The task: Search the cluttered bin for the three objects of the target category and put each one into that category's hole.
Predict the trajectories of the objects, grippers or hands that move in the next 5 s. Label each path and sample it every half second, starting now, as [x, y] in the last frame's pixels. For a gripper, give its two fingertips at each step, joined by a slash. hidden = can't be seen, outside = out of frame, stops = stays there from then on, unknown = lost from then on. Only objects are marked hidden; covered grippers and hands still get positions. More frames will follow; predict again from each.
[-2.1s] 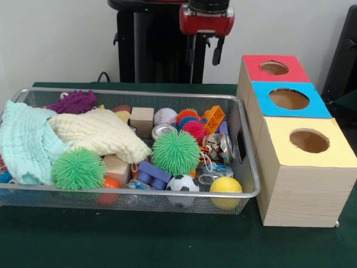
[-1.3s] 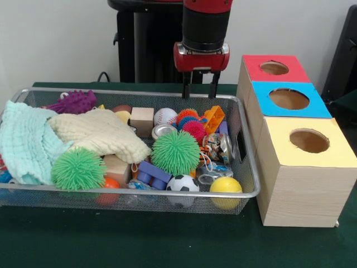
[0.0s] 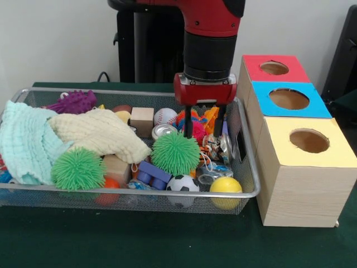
robot gripper: [188, 137]/[217, 136] [212, 142]/[242, 140] [218, 148]/[247, 145] [218, 156]/[248, 153] [216, 162]/[245, 159] [202, 162]/[230, 161] [181, 160]/[209, 161] [175, 165]/[200, 167] [176, 171]/[201, 173] [179, 172]/[205, 172] [182, 170]/[210, 170]

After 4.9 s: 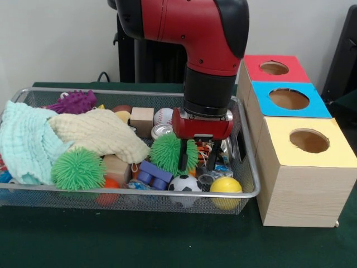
crushed patterned can: [219, 148] [219, 148] [219, 148] [219, 148] [219, 148] [219, 148] [219, 148] hidden hidden hidden [225, 143]
robot gripper: [182, 170]/[210, 170] [184, 169]/[211, 169] [187, 169]/[215, 169] [192, 170]/[220, 170] [198, 173]/[225, 173] [200, 176]/[227, 176] [202, 179]/[228, 179] [206, 185]/[228, 185] [208, 186]/[223, 186] [209, 183]/[220, 183] [219, 158]/[228, 158]

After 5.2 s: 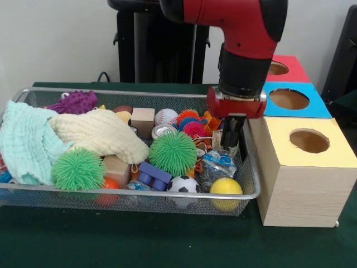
crushed clear plastic bottle: [218, 169] [218, 169] [218, 169] [218, 170] [217, 172] [217, 172] [217, 172] [218, 170] [216, 167] [214, 155] [209, 152]
silver-topped can: [164, 133] [164, 133] [164, 133] [164, 133] [164, 133] [164, 133] [164, 133] [164, 133] [164, 133] [159, 133] [156, 133]
pink spiky ball: [194, 131] [194, 131] [194, 131] [194, 131] [194, 131] [194, 131] [194, 131] [194, 131] [193, 131] [187, 130] [183, 129]
robot gripper: [224, 146]/[232, 146] [225, 132]/[233, 132] [222, 140]/[230, 141] [210, 156]/[224, 157] [200, 161]/[225, 163] [204, 168]/[232, 168] [208, 176]/[236, 175] [210, 184]/[239, 182] [206, 177]/[234, 179] [203, 164]/[229, 171] [196, 160]/[220, 168]

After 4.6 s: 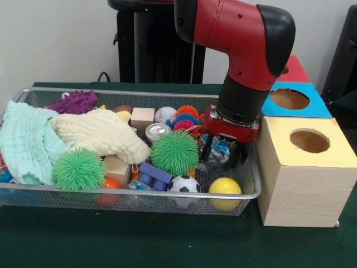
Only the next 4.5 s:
crushed clear plastic bottle: [214, 152] [208, 152] [205, 152] [202, 152] [205, 152] [211, 152] [214, 150] [215, 142] [209, 117] [204, 107]
silver-topped can: [158, 133] [155, 133] [151, 134] [148, 135] stops
pink spiky ball: [185, 130] [182, 128] [179, 127] [178, 125] [180, 126] [182, 127] [182, 126] [181, 125] [178, 121] [183, 121]
robot gripper: [203, 161]/[228, 169] [195, 160]/[218, 168] [191, 161]/[208, 168] [187, 162]/[202, 169] [190, 163]/[214, 170] [196, 164]/[222, 170] [201, 163]/[228, 167] [204, 157]/[230, 161] [207, 134]/[233, 137] [211, 120]/[237, 123]

